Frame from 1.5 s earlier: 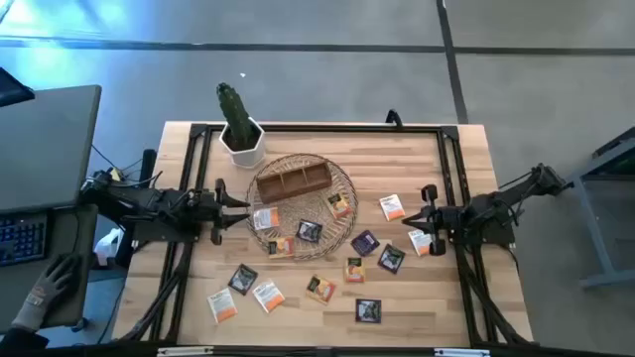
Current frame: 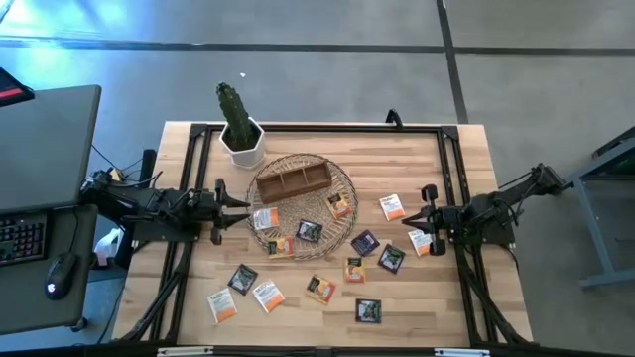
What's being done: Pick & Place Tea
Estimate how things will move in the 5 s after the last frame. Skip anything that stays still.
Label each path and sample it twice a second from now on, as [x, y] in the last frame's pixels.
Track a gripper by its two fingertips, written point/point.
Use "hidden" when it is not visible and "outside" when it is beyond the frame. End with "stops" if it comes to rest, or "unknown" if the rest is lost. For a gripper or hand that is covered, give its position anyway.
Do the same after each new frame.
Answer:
robot's left gripper: [250, 207]/[249, 216] [250, 206]/[249, 216] [250, 207]/[249, 216] [250, 207]/[249, 216] [250, 207]/[249, 216] [249, 203]/[249, 213] [250, 210]/[249, 219] [248, 202]/[248, 212] [241, 183]/[242, 192] [249, 174]/[253, 183] [255, 176]/[259, 185]
robot's right gripper: [402, 223]/[402, 222] [402, 223]/[402, 222] [402, 223]/[402, 222] [402, 223]/[402, 222] [402, 223]/[402, 222] [404, 229]/[404, 228] [409, 230]/[409, 229] [409, 201]/[410, 200] [384, 198]/[387, 186] [390, 210]/[392, 199] [386, 203]/[388, 194]

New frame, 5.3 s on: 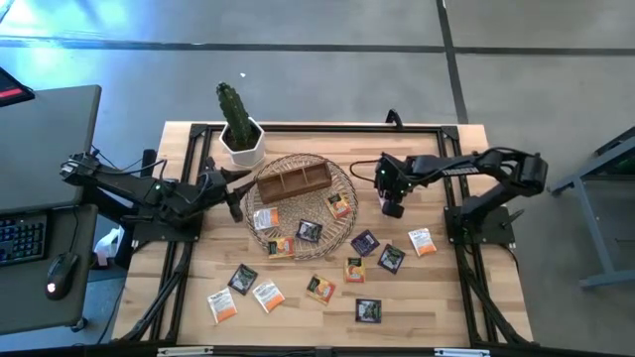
white and orange tea packet: [391, 205] [357, 192] [324, 178] hidden [314, 176] stops
robot's left gripper: [252, 171]/[257, 180] [251, 171]/[256, 179] [251, 171]/[256, 179] [251, 171]/[256, 179] [251, 171]/[256, 180] [251, 171]/[257, 180] [253, 173]/[257, 182] [245, 193]/[250, 197] [251, 218]/[258, 220] [253, 224]/[260, 226] [253, 228]/[261, 230]
robot's right gripper: [389, 200]/[389, 199] [353, 158]/[353, 158] [319, 154]/[319, 154] [317, 160]/[317, 160] [316, 163]/[316, 158] [294, 206]/[292, 199] [289, 229]/[285, 221] [278, 228]/[275, 218] [280, 228]/[277, 220] [280, 230]/[277, 223] [280, 235]/[277, 228]

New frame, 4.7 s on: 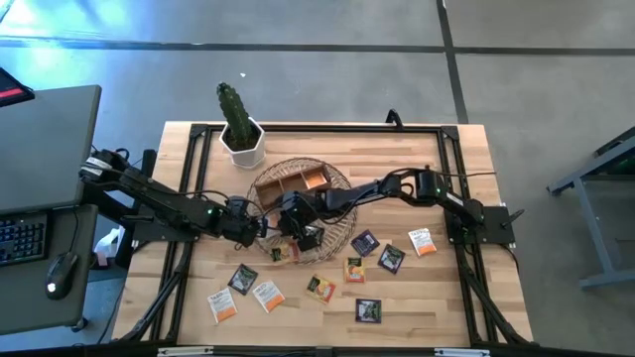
white and orange tea packet: [266, 222] [268, 222] [269, 221] [265, 211] [287, 176] [308, 172] [315, 175] [318, 177] stops
robot's left gripper: [253, 224]/[260, 225] [255, 231]/[262, 232] [260, 230]/[260, 230] [260, 214]/[260, 214] [281, 169]/[281, 169] [303, 159]/[303, 159] [308, 164]/[308, 164] [308, 167]/[308, 167] [314, 166]/[314, 166] [312, 164]/[313, 170] [304, 158]/[304, 159]
robot's right gripper: [281, 236]/[277, 229] [280, 235]/[277, 228] [280, 235]/[277, 228] [293, 212]/[290, 204] [346, 184]/[345, 176] [359, 158]/[359, 154] [355, 169]/[355, 168] [354, 173]/[354, 173] [354, 176]/[354, 176] [354, 176]/[354, 176] [332, 196]/[332, 196]

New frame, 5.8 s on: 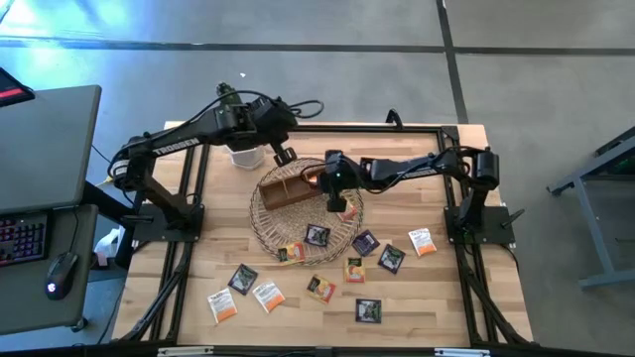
white and orange tea packet: [317, 178] hidden [319, 169] [320, 169] [320, 168] [318, 172] [318, 165] [317, 170] stops
robot's left gripper: [286, 129]/[286, 129] [282, 123]/[282, 123] [275, 127]/[275, 127] [268, 151]/[268, 151] [266, 176]/[266, 176] stops
robot's right gripper: [318, 181]/[318, 181] [315, 157]/[315, 157] [324, 171]/[324, 171] [326, 184]/[324, 174] [329, 177]/[328, 171] [325, 183]/[325, 182] [324, 154]/[324, 154] [321, 162]/[321, 162] [327, 158]/[327, 157] [325, 161]/[325, 156] [332, 161]/[332, 154]

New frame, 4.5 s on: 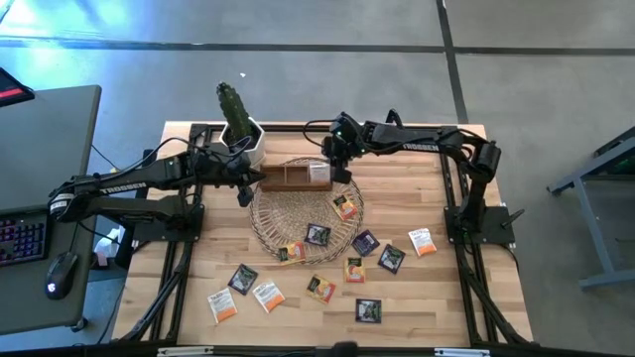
white and orange tea packet: [422, 242] [422, 242] [422, 242] [422, 242] [422, 242] [422, 242] [422, 242] [422, 241] hidden [333, 170] [313, 173]
robot's right gripper: [325, 161]/[325, 156] [332, 161]/[332, 154] [371, 211]/[372, 202] [407, 242]/[407, 233] [428, 239]/[430, 231] [422, 231]/[425, 225] [427, 234]/[431, 228] [424, 234]/[427, 230] [385, 206]/[386, 205] [337, 161]/[337, 161] [319, 161]/[319, 161]

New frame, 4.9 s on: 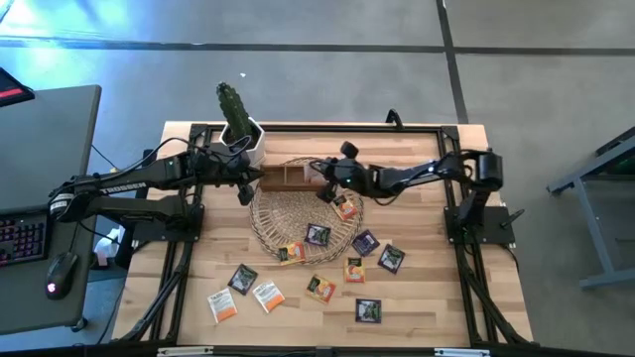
robot's left gripper: [264, 173]/[264, 173] [264, 173]/[264, 173] [264, 173]/[264, 173] [264, 173]/[264, 173] [264, 173]/[264, 173] [264, 173]/[264, 173] [269, 177]/[269, 177] [270, 183]/[270, 183] [250, 191]/[250, 191] [238, 188]/[238, 189] [238, 187]/[238, 187]
robot's right gripper: [319, 163]/[319, 163] [325, 165]/[325, 165] [325, 167]/[327, 164] [320, 170]/[322, 165] [317, 176]/[317, 175] [307, 219]/[307, 218] [303, 238]/[301, 232] [287, 263]/[285, 257] [269, 282]/[267, 277] stops

